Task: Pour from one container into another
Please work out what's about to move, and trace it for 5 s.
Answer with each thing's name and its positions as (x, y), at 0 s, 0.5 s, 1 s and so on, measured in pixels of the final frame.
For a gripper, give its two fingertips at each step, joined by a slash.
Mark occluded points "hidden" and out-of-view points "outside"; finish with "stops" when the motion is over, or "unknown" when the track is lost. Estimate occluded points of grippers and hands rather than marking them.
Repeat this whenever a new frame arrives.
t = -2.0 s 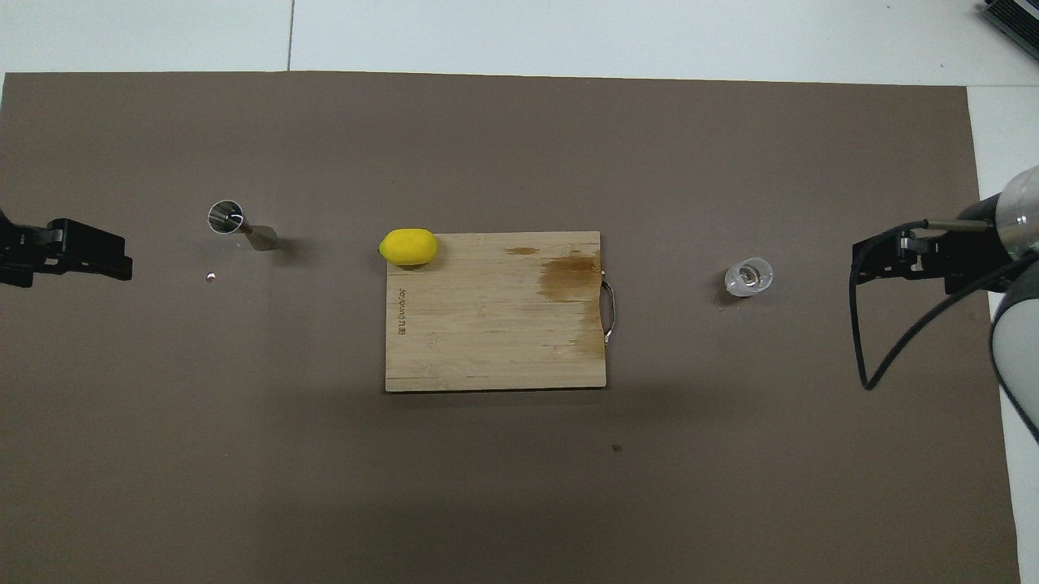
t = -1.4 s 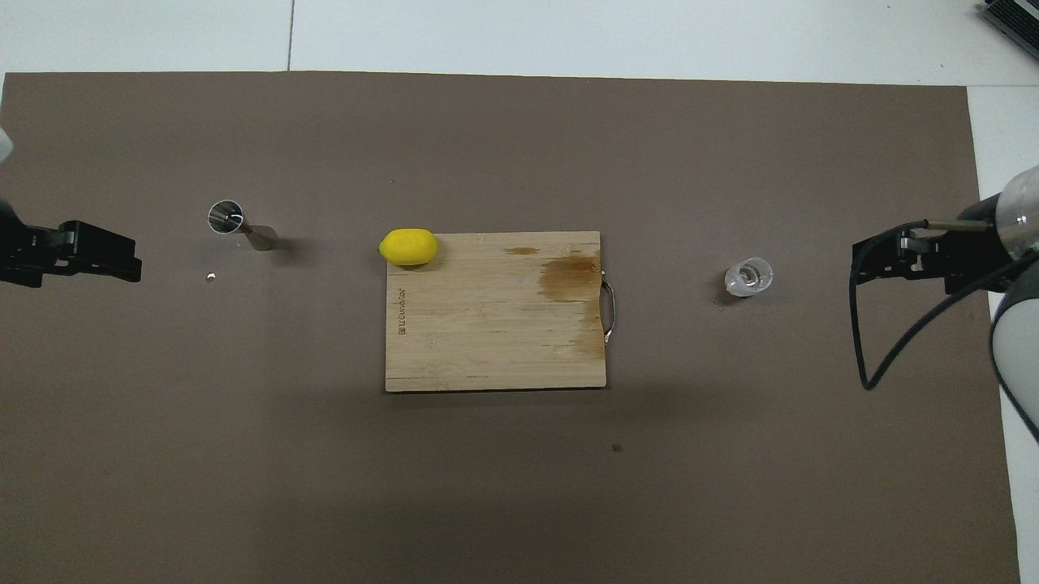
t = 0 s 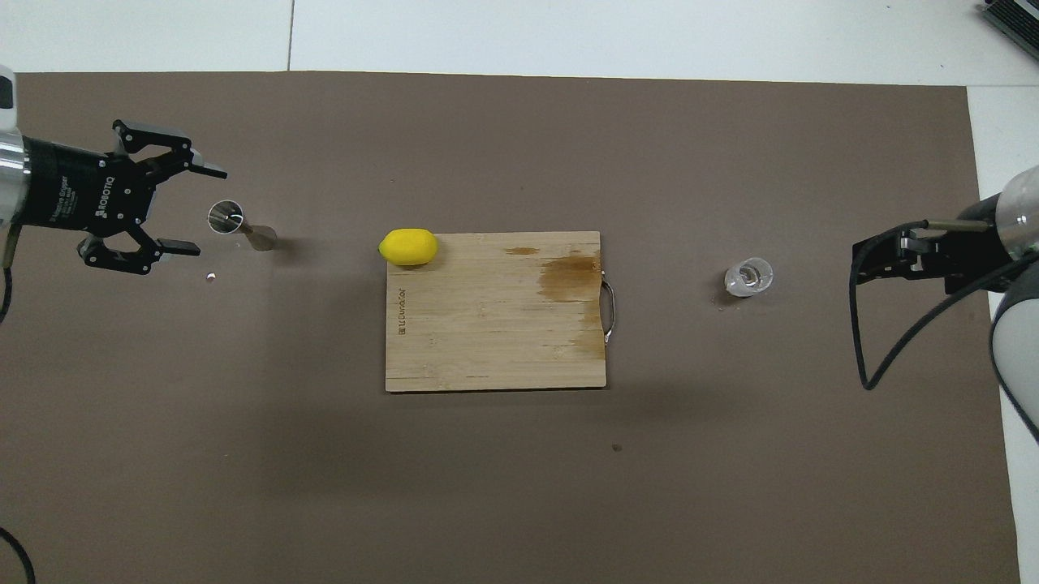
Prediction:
robot's left gripper: (217, 170)/(195, 243) (203, 152)/(213, 228) (175, 135)/(196, 210) (173, 140)/(190, 214) (157, 138)/(180, 210) (157, 145)/(185, 215) (137, 173)/(173, 233) (188, 202)/(215, 256) (205, 202)/(230, 254) stops

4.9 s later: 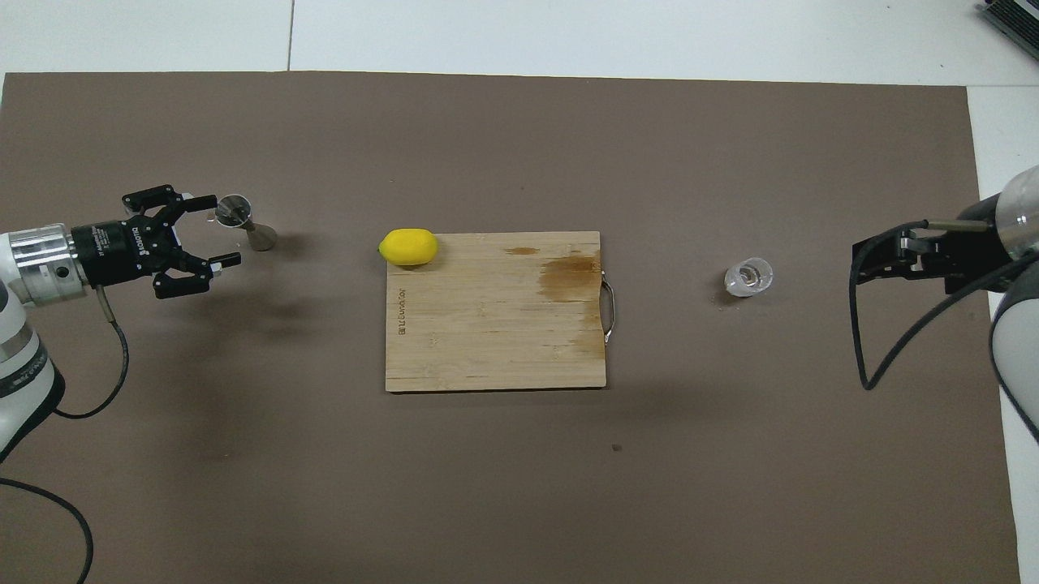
steel jigger: (245, 222) (242, 224) (242, 225) (242, 225) (242, 225) (243, 225) (257, 221) (350, 210) (474, 222) (548, 247) (563, 258)
robot's left gripper: (213, 201)/(236, 253) (205, 192)/(228, 243) (199, 187)/(226, 234) (211, 190)/(236, 234) (217, 193)/(238, 230) (219, 194)/(238, 228) (230, 195)/(243, 220) (323, 181)/(328, 214) (484, 196)/(491, 231) (557, 230)/(566, 263) (560, 232)/(570, 264)

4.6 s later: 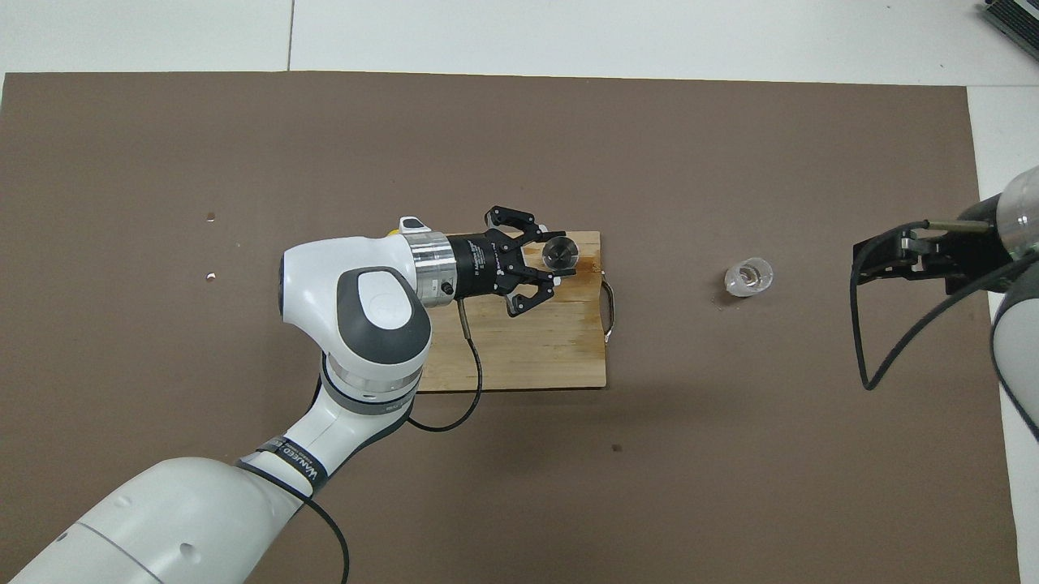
clear shot glass: (748, 277) (748, 277) (748, 277) (748, 277) (748, 277) (748, 277) (748, 277) (748, 277) (735, 274) (709, 268) (683, 261)
robot's left gripper: (561, 233)/(570, 265) (563, 235)/(573, 267) (567, 242)/(578, 273) (569, 247)/(579, 279) (549, 232)/(572, 289) (555, 220)/(581, 280) (461, 174)/(474, 245) (316, 108)/(309, 184) (272, 143)/(224, 198) (272, 143)/(224, 198) (269, 151)/(217, 201)
robot's right gripper: (948, 284)/(860, 275) (946, 277)/(860, 268) (929, 272)/(850, 247) (884, 278)/(827, 229) (833, 284)/(796, 231) (806, 285)/(782, 232) (790, 298)/(776, 245) (772, 304)/(762, 253) (753, 303)/(743, 259) (740, 294)/(735, 265) (687, 269)/(683, 239)

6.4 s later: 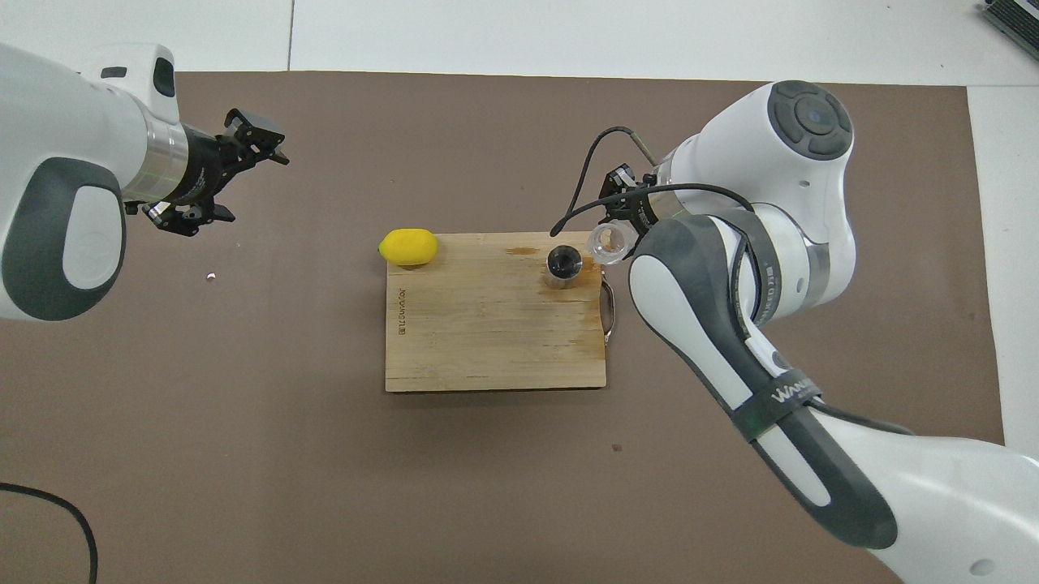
robot's left gripper: (278, 157)/(229, 210) (207, 166)/(166, 231) (189, 232)/(115, 250) (136, 258)/(51, 257) (109, 269)/(16, 266) (125, 279)/(34, 274) (131, 284)/(41, 279) (128, 284)/(38, 280) (110, 266)/(20, 265) (111, 287)/(20, 286) (110, 299)/(19, 297)
robot's right gripper: (626, 251)/(607, 223) (635, 241)/(613, 216) (626, 242)/(600, 220) (623, 237)/(596, 216) (615, 234)/(587, 215) stops

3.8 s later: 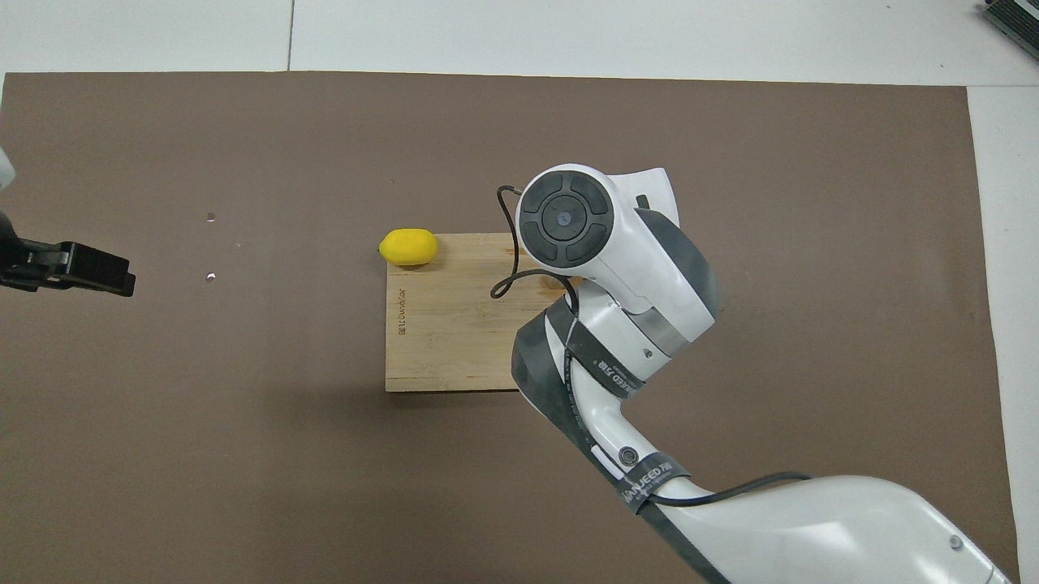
clear shot glass: hidden hidden hidden hidden hidden (614, 241) (675, 232) (727, 256) (750, 273) (762, 277) (768, 277)
robot's left gripper: (123, 284)/(32, 281) (115, 269)/(26, 267) (109, 297)/(17, 295) stops
robot's right gripper: (612, 234)/(582, 217) (613, 235)/(584, 218) (614, 230)/(584, 215) (613, 230)/(583, 214) (617, 237)/(589, 218) (631, 242)/(607, 220) (684, 247)/(671, 218) (728, 271)/(718, 242) (754, 288)/(744, 261) (766, 293)/(756, 263) (804, 284)/(786, 230)

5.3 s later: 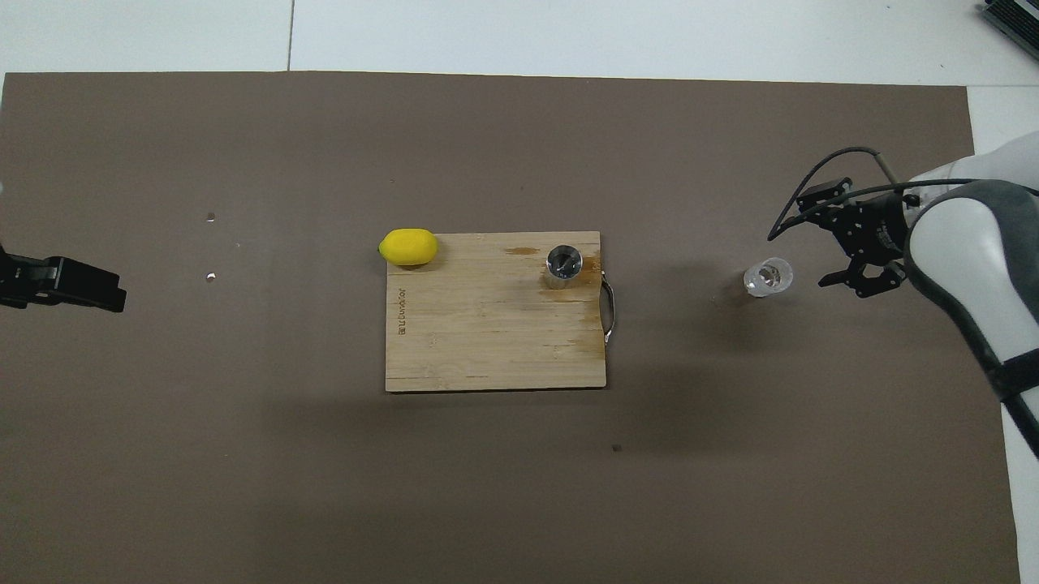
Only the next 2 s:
robot's right gripper: (820, 278)/(785, 226) (815, 270)/(754, 239) (895, 264)/(814, 244) (927, 280)/(840, 264) (931, 290)/(843, 276)

